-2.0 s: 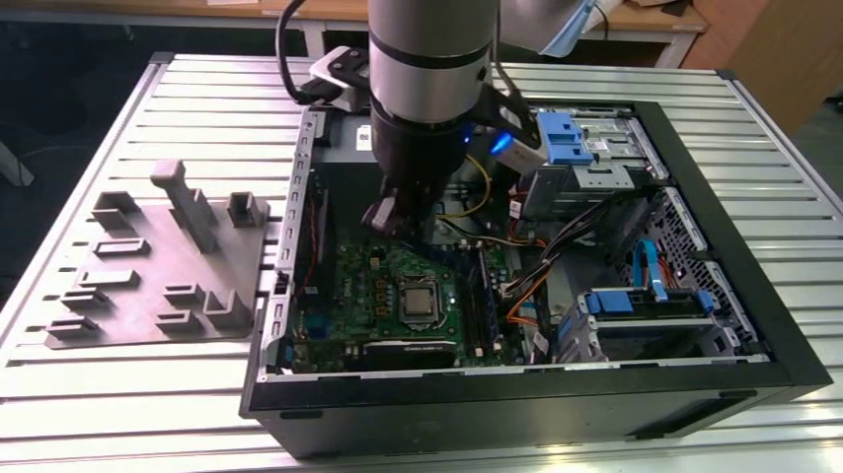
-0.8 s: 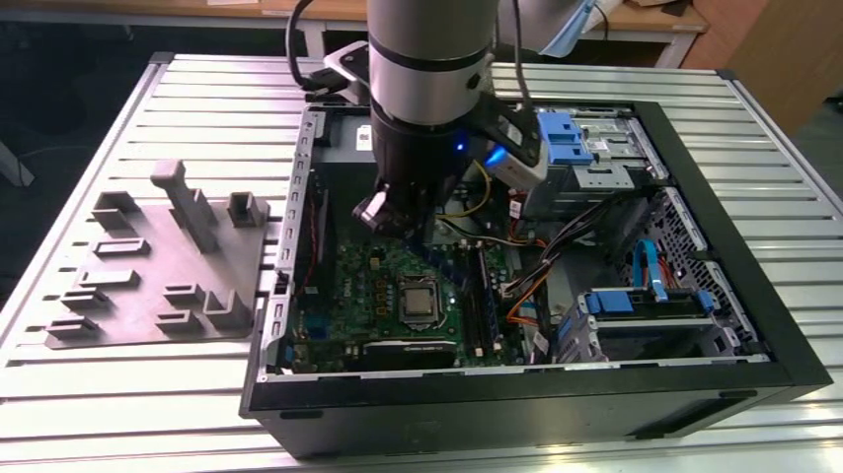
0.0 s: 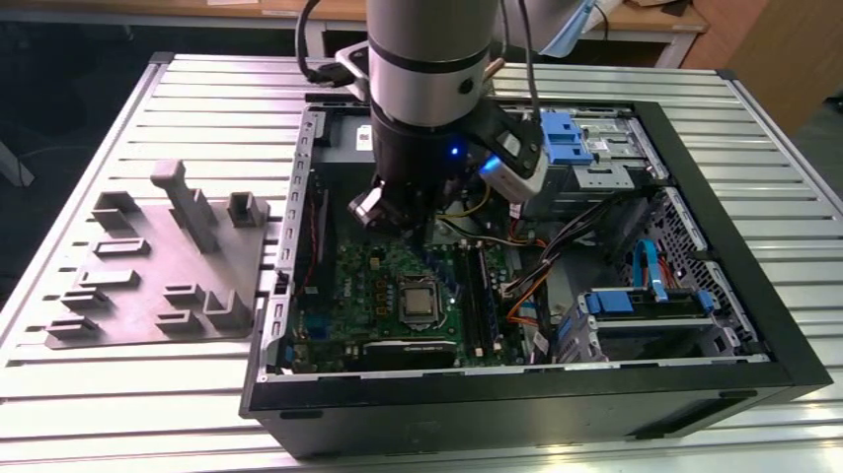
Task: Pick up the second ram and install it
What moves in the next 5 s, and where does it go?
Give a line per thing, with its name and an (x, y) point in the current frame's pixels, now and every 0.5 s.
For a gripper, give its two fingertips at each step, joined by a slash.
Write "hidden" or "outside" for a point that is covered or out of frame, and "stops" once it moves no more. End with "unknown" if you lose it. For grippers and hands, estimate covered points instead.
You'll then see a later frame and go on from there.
dark RAM stick: (418, 244) (418, 244) (418, 244) (418, 244) (418, 244) (418, 244) (418, 244) (418, 244) (419, 244) (432, 245) (443, 246)
gripper: (416, 245)/(415, 246) (417, 246)/(415, 246) (417, 246)/(416, 246) (418, 247)/(417, 247) (419, 247)/(417, 247) (419, 248)/(418, 248) (420, 249)/(419, 249) (420, 249)/(419, 249) (421, 249)/(420, 249) (433, 249)/(431, 249) (446, 250)/(445, 250)

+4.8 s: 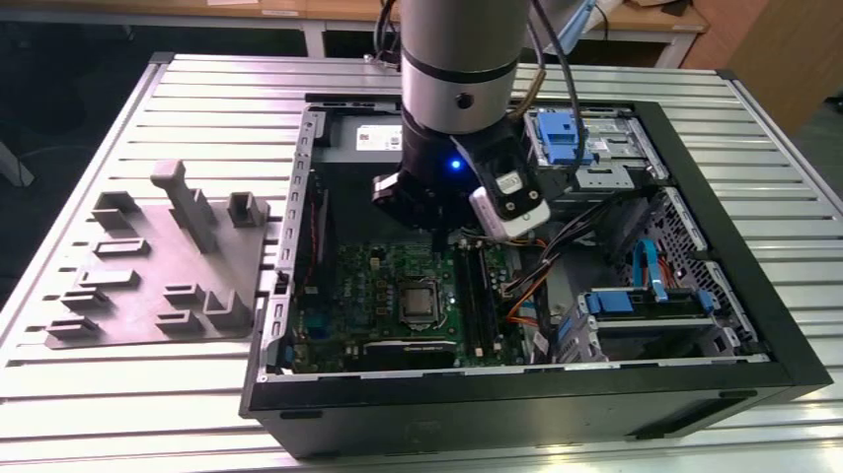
dark RAM stick: (440, 246) (448, 246) (456, 247) (460, 248) (462, 249) (465, 251) (469, 254) (472, 258) (476, 261) (476, 266) (475, 272)
gripper: (441, 249)/(440, 249) (453, 250)/(452, 250) (458, 251)/(457, 251) (460, 252)/(459, 252) (461, 253)/(459, 253) (465, 254)/(463, 255) (465, 259)/(464, 259) (466, 262)/(465, 262) (476, 263)/(474, 263) (476, 268)/(475, 268) (475, 272)/(474, 272)

